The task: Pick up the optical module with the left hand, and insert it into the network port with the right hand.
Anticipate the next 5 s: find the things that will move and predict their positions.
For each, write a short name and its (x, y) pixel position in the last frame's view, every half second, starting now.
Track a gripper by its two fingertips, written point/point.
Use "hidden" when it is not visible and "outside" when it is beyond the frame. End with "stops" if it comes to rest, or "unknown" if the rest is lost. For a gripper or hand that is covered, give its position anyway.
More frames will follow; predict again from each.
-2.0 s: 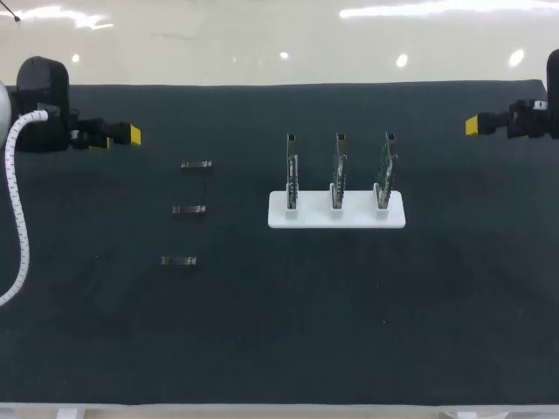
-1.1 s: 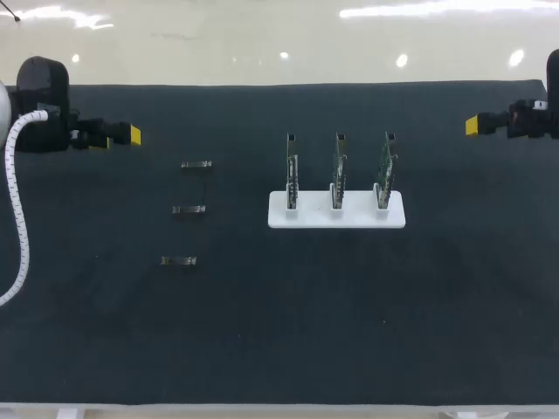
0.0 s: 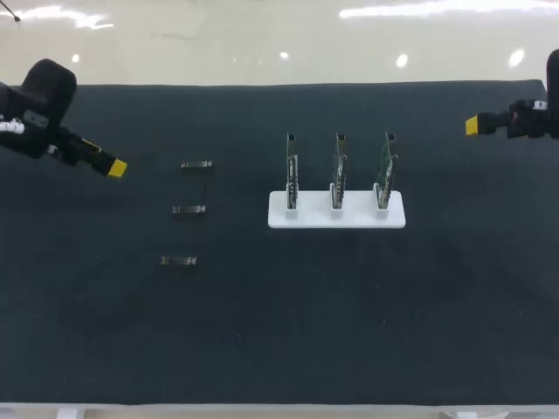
robot's left gripper: (92, 154)/(125, 172) (85, 152)/(106, 184) (83, 150)/(100, 184) (83, 150)/(100, 184) (84, 150)/(100, 184) (84, 150)/(100, 184) (108, 176)/(102, 217) (129, 197)/(119, 238) (151, 220)/(145, 261) (161, 232)/(155, 274) (169, 237)/(164, 278)
robot's right gripper: (468, 133)/(506, 136) (468, 133)/(506, 136) (465, 135)/(503, 133) (434, 134)/(463, 112) (400, 133)/(424, 104) (404, 142)/(429, 112) stops

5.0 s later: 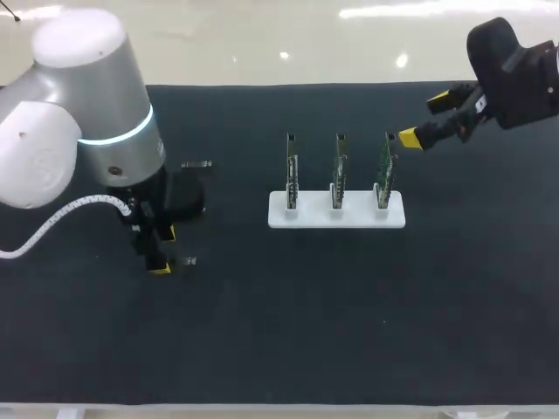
small metal optical module: (178, 261) (178, 261) (184, 256) (168, 223) (136, 172) (103, 120) (92, 113) (121, 115) (184, 115) (232, 115) (279, 114)
robot's left gripper: (169, 237)/(164, 278) (169, 247)/(164, 280) (173, 254)/(170, 272) (158, 221)/(156, 239) (137, 156)/(134, 174) (102, 105)/(97, 126) (96, 111)/(91, 133) (126, 113)/(121, 135) (188, 115)/(183, 135) (249, 116)/(246, 134) (282, 117)/(279, 135)

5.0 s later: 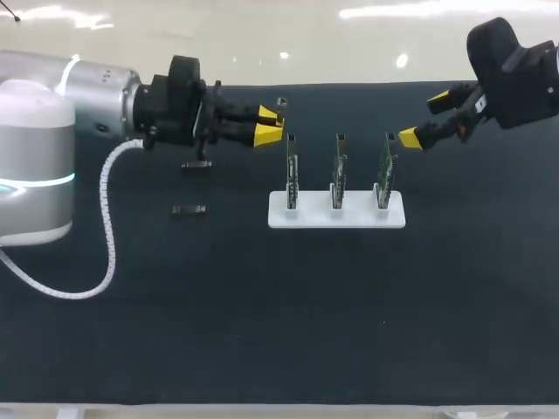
robot's right gripper: (404, 142)/(429, 112) (404, 142)/(429, 112) (396, 131)/(418, 94) (345, 102)/(356, 61) (307, 101)/(311, 69) (295, 117)/(302, 80) (281, 125)/(292, 88) (271, 116)/(277, 95) (272, 115)/(277, 94) (272, 110)/(276, 94) (272, 108)/(274, 100)

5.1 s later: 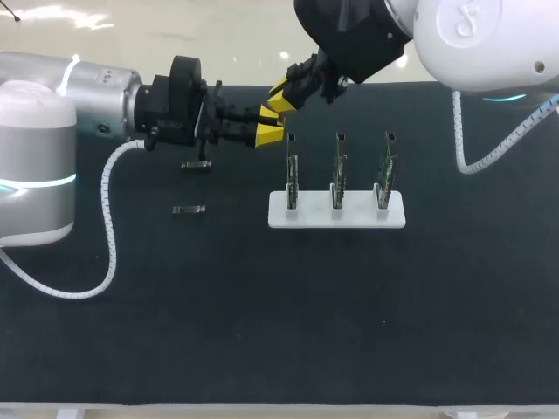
robot's left gripper: (283, 117)/(281, 135) (283, 117)/(281, 135) (284, 111)/(280, 142) (285, 106)/(279, 148) (248, 111)/(239, 153) (186, 104)/(177, 148) (169, 104)/(163, 148) stops
robot's right gripper: (272, 107)/(274, 100) (271, 107)/(273, 100) (271, 107)/(272, 100) (271, 107)/(272, 100) (271, 107)/(272, 100) (271, 107)/(272, 100) (271, 107)/(272, 100) (271, 107)/(272, 101) (277, 100)/(278, 94) (276, 101)/(276, 95) (283, 104)/(283, 98)

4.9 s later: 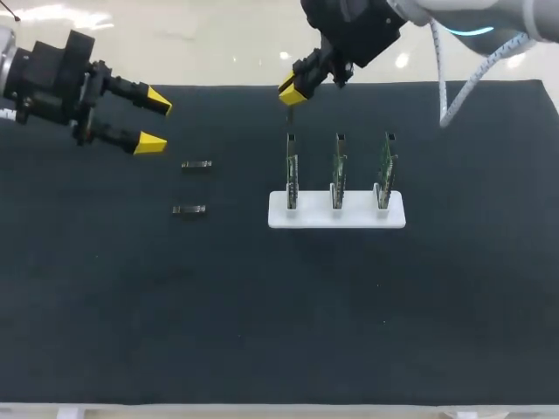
small metal optical module: (291, 109) (293, 116) (294, 120) stops
robot's right gripper: (282, 101)/(282, 96) (285, 109)/(285, 103) (285, 113)/(285, 107) stops

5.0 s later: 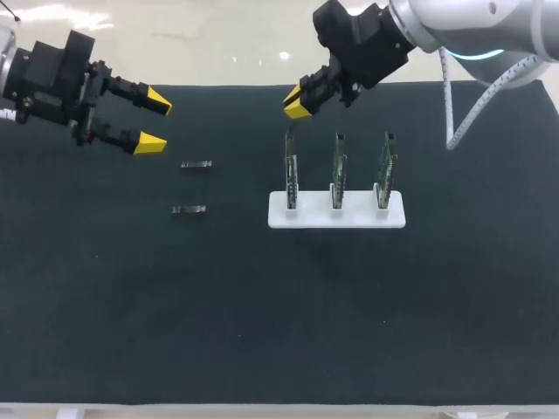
small metal optical module: (293, 122) (295, 124) (293, 125) (291, 126) (291, 127) (291, 127) (291, 128) (291, 136) (291, 142) stops
robot's right gripper: (287, 115)/(287, 109) (290, 116)/(290, 110) (287, 117)/(287, 111) (284, 116)/(284, 103) (285, 108)/(285, 84) (283, 107)/(283, 106) (287, 114)/(287, 113) (287, 121)/(287, 120) (287, 127)/(287, 126) (286, 131)/(286, 130) (286, 133)/(286, 133)

